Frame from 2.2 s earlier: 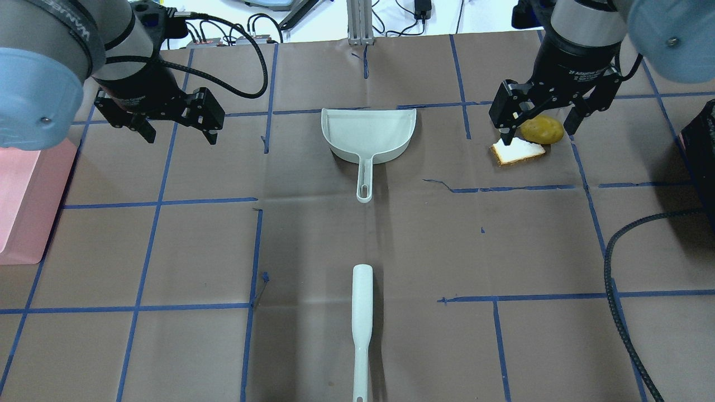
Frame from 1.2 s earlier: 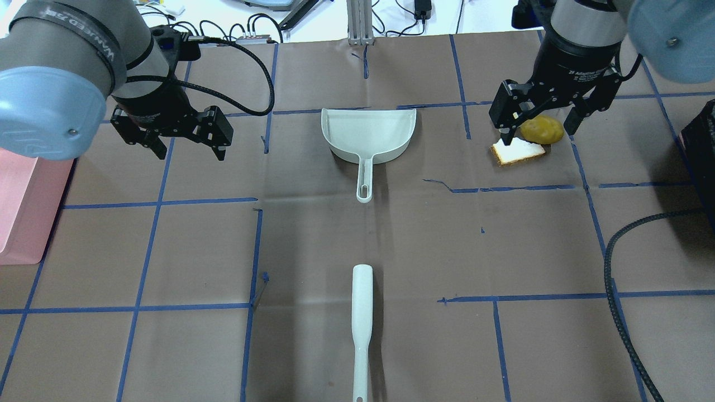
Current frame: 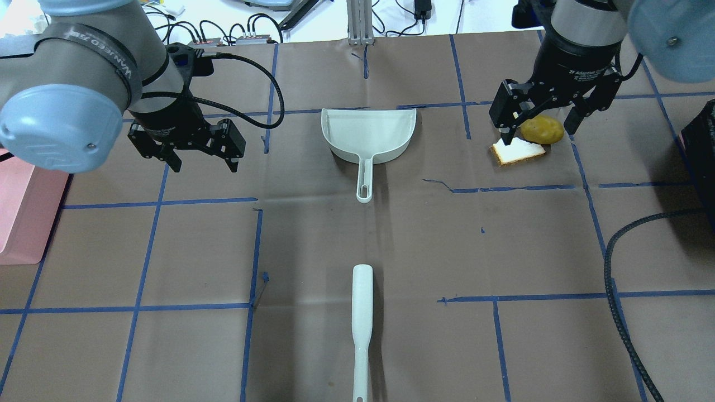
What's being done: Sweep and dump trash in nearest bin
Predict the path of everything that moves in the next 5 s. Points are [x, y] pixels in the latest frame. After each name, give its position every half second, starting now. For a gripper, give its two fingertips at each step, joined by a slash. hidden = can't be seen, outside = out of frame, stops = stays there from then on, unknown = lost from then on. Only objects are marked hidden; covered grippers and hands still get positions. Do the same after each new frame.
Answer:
robot's left gripper: [182, 168]/[234, 168] [224, 204]/[276, 203] [277, 250]/[329, 251] [313, 299]/[364, 303] [318, 321]/[368, 327] [323, 330]/[372, 336] [339, 360]/[389, 364] [337, 372]/[386, 376] [337, 372]/[379, 375] [342, 375]/[379, 378] [358, 384]/[373, 385]

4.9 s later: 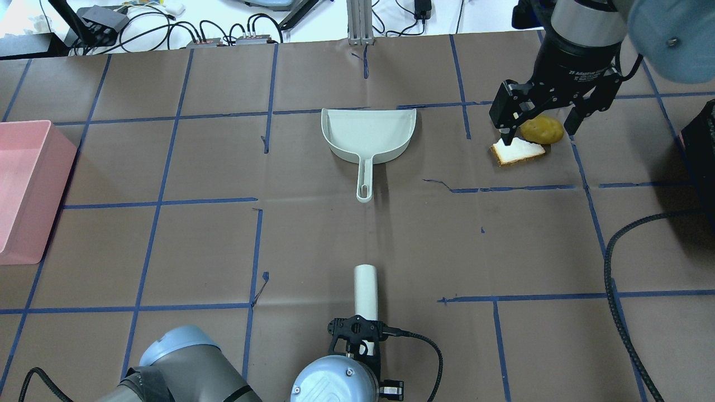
white hand brush: [365, 333] [360, 323] [340, 299] [294, 248] [248, 197] [217, 162] [219, 162] [236, 167] [242, 166] [241, 173] [240, 181]
robot's left gripper: [356, 383]/[375, 385] [360, 382]/[374, 383] [333, 358]/[347, 359] [286, 302]/[300, 301] [236, 237]/[251, 235] [198, 201]/[214, 201] [202, 204]/[216, 205] [217, 207]/[232, 209] [223, 205]/[237, 207] [222, 212]/[236, 214] [220, 220]/[234, 222]
robot's right gripper: [507, 142]/[565, 133] [507, 142]/[565, 133] [507, 142]/[565, 133] [505, 142]/[563, 133] [501, 141]/[558, 133] [482, 128]/[535, 121] [428, 116]/[478, 111] [377, 127]/[423, 124] [355, 140]/[399, 138] [344, 156]/[386, 154] [347, 167]/[387, 165]

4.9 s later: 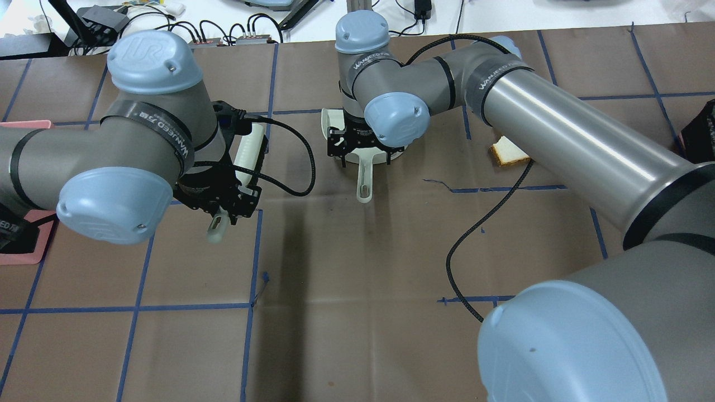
white hand brush: [240, 180] [237, 191] [236, 193] [236, 193] [236, 194] [236, 195] [237, 196] [239, 197] [240, 198] [246, 197] [252, 197]
pale green dustpan: [368, 143] [368, 143] [368, 143] [367, 143] [367, 143] [367, 140] [375, 128] [400, 114] [428, 99] [505, 102] [582, 105]
robot's left gripper: [221, 219]/[235, 221] [217, 232]/[232, 233] [218, 232]/[232, 233] [218, 232]/[232, 233] [218, 232]/[232, 234] [218, 234]/[232, 235] [219, 235]/[233, 236] [222, 236]/[236, 238] [223, 235]/[237, 236] stops
robot's right gripper: [346, 166]/[387, 164] [348, 172]/[388, 170] [349, 174]/[387, 173] [355, 177]/[383, 176] [359, 175]/[379, 175] [363, 174]/[376, 174] [367, 158]/[382, 158] [388, 142]/[403, 142] [451, 126]/[467, 122] [543, 109]/[556, 101] [654, 116]/[661, 106]

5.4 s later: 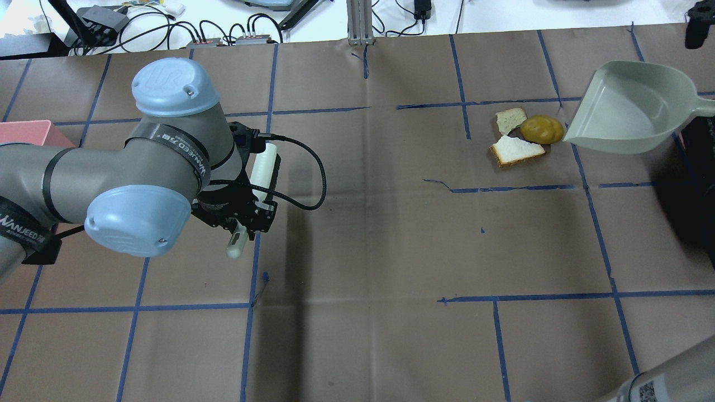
white hand brush: [256, 197] [306, 184] [374, 164] [444, 148] [472, 138] [483, 132] [490, 135] [498, 145] [530, 152] [568, 159] [584, 156]
pale green dustpan: [637, 107] [666, 110] [661, 120] [642, 127] [627, 131] [612, 133] [610, 134] [608, 134] stops
large white bread slice: [518, 151] [518, 151] [518, 151] [518, 151] [518, 151] [520, 151] hidden hidden [578, 157] hidden hidden
yellow-brown potato: [542, 130] [542, 130] [542, 130] [542, 130] [542, 130] [542, 130] hidden hidden hidden [601, 131] [617, 136]
robot's left gripper: [240, 235]/[253, 236] [289, 219]/[302, 222] [355, 198]/[367, 201] [424, 182]/[436, 185] [461, 170]/[473, 173] [467, 168]/[478, 171] [477, 170]/[488, 172] [487, 181]/[498, 183] [523, 191]/[535, 192] [565, 197]/[578, 197] [586, 196]/[600, 195]
robot's right gripper: outside outside outside outside/[714, 105] [700, 122]/[696, 110] [681, 121]/[676, 109] [675, 123]/[670, 111] stops

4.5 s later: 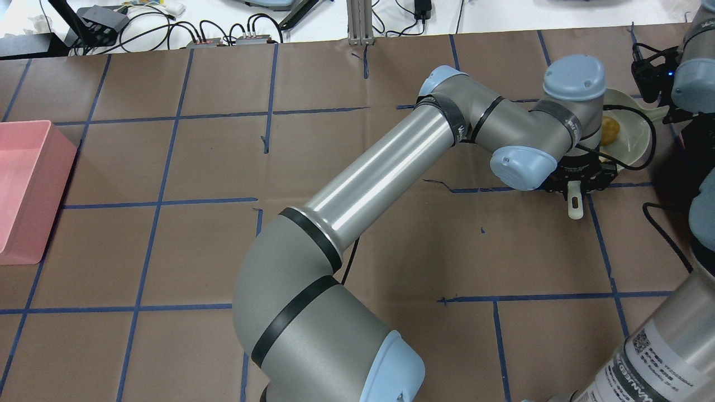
white hand brush: [570, 160] [584, 156] [585, 145] [581, 132] [574, 129] [574, 120] [572, 103] hidden hidden hidden hidden
yellow-brown potato: [601, 131] [617, 136] [614, 135] [611, 136] [608, 138] [608, 140] [607, 142] [605, 142] [603, 142] [603, 142] hidden
robot's left gripper: [566, 197]/[580, 197] [587, 196]/[601, 195] [577, 189]/[592, 187] [567, 183]/[581, 182] [557, 186]/[572, 184] [559, 174]/[574, 172] [561, 152]/[576, 151] [533, 135]/[546, 135] [493, 139]/[506, 140] [490, 165]/[502, 164] [517, 197]/[530, 197]

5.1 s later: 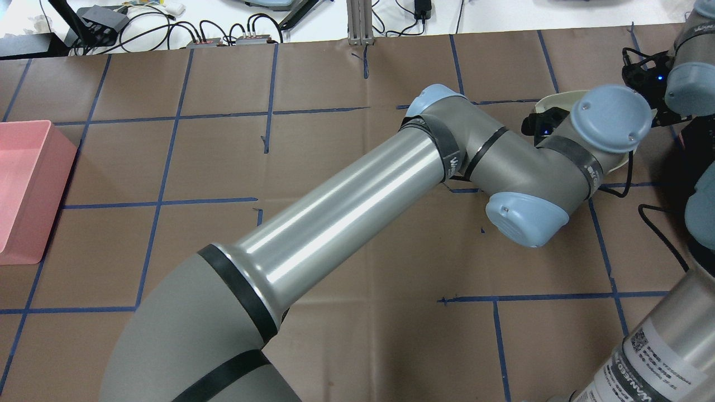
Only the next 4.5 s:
white hand brush: hidden hidden hidden [596, 157] [589, 143] hidden [530, 115] [480, 137] [417, 200] [380, 247]
robot's left gripper: [521, 201]/[534, 201] [554, 215]/[567, 215] [598, 214]/[611, 212] [608, 195]/[615, 194] [601, 169]/[607, 168] [583, 157]/[588, 156] [526, 152]/[532, 151] [471, 185]/[477, 184] [414, 238]/[419, 237] [373, 291]/[379, 291]
robot's right gripper: [657, 125]/[651, 114] [655, 126]/[650, 115] [650, 127]/[644, 116] [648, 126]/[643, 115] [644, 127]/[638, 116] [641, 127]/[636, 116] [641, 127]/[636, 116] [642, 127]/[636, 116] stops

